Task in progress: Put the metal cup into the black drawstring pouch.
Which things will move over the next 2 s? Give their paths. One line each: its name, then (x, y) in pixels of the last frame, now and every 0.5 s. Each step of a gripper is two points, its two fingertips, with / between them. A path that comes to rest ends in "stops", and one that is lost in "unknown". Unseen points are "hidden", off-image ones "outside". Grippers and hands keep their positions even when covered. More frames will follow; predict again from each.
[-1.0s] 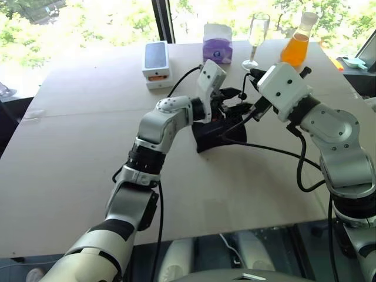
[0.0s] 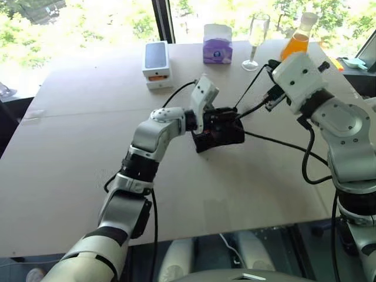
black drawstring pouch: (218, 129) (248, 126) (281, 116) (282, 121) (277, 130)
left gripper: (236, 109)/(238, 114) (218, 136)/(219, 139) (220, 134)/(220, 136) (204, 129)/(206, 131) (183, 126)/(186, 128)
right gripper: (270, 61)/(267, 65) (330, 61)/(329, 67) (301, 99)/(300, 103) (262, 114)/(257, 122) (226, 121)/(218, 134)

